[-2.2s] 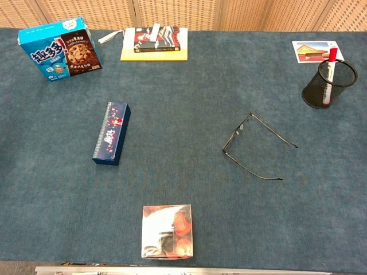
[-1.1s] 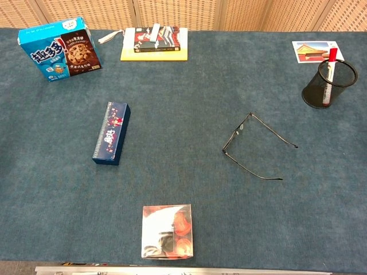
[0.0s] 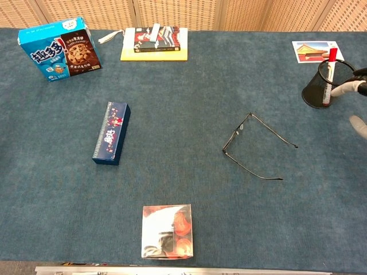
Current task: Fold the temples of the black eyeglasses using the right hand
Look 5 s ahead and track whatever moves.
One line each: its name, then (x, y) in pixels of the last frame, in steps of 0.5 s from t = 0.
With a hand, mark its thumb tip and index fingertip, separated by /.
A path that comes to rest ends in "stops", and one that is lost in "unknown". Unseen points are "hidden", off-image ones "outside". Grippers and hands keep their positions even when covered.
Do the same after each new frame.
black eyeglasses: (255, 146) (255, 146) (255, 146) (255, 146) (255, 146) (254, 145) (249, 142) (239, 131) (231, 121) (228, 116) (228, 113)
right robot hand: (352, 118)/(333, 94) (323, 116)/(296, 113) (292, 125)/(270, 125) (272, 129)/(260, 135) (257, 131)/(248, 139) (248, 130)/(240, 139) (240, 127)/(233, 135) (234, 121)/(228, 128) (227, 108)/(219, 115) (229, 96)/(218, 104) (238, 92)/(226, 99)

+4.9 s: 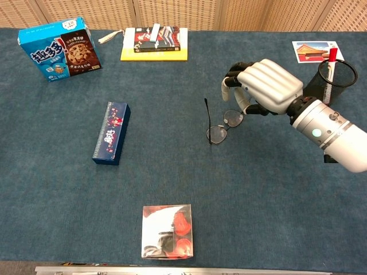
right robot hand: (237, 92)/(225, 99) (241, 93)/(229, 101) (238, 93)/(226, 99) (240, 76)/(232, 68) (256, 56)/(248, 39) (267, 53)/(260, 32) (273, 51)/(268, 27) (275, 52)/(271, 28) (266, 61)/(261, 38) (256, 69)/(251, 47) (248, 79)/(242, 57)

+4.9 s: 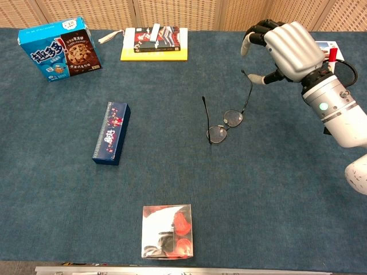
black eyeglasses: (227, 114) (225, 116) (223, 120) (222, 123) (222, 124) (225, 123) stops
right robot hand: (249, 77)/(243, 55) (243, 87)/(236, 65) (235, 99)/(228, 78) (232, 110)/(223, 90) (232, 115)/(223, 96) (234, 117)/(225, 98) (232, 98)/(224, 77) (219, 82)/(210, 56) (205, 94)/(193, 69) (205, 104)/(193, 81) (217, 103)/(206, 82)

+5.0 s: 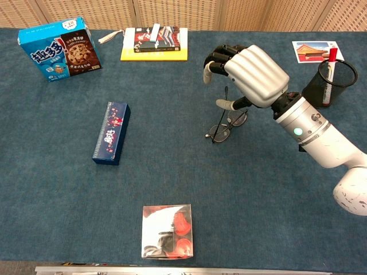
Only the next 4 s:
black eyeglasses: (227, 121) (228, 123) (229, 124) (229, 125) (231, 128) stops
right robot hand: (217, 103)/(206, 82) (227, 107)/(217, 89) (229, 111)/(219, 92) (230, 114)/(220, 96) (232, 118)/(223, 100) (239, 107)/(231, 86) (257, 87)/(251, 60) outside outside

